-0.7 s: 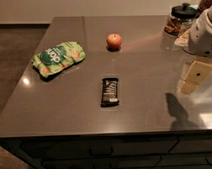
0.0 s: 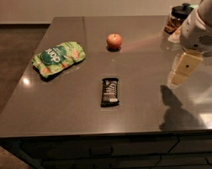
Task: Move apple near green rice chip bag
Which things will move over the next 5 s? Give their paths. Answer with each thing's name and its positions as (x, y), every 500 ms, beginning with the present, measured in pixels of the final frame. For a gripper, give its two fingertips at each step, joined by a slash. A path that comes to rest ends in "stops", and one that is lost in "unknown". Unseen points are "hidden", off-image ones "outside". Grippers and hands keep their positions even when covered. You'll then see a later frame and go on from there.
red apple: (114, 42) (114, 42) (114, 42) (114, 42) (114, 42) (114, 42) (114, 42) (113, 41) (111, 41) (103, 42) (94, 48)
robot gripper: (172, 86)/(169, 39) (157, 76)/(161, 35) (143, 66)/(153, 33) (130, 58)/(146, 32) (119, 53)/(138, 32) (113, 52)/(131, 33) (109, 51)/(127, 34) (106, 49)/(118, 36) (104, 47)/(112, 37) (98, 48)/(104, 38) (90, 55)/(95, 44)

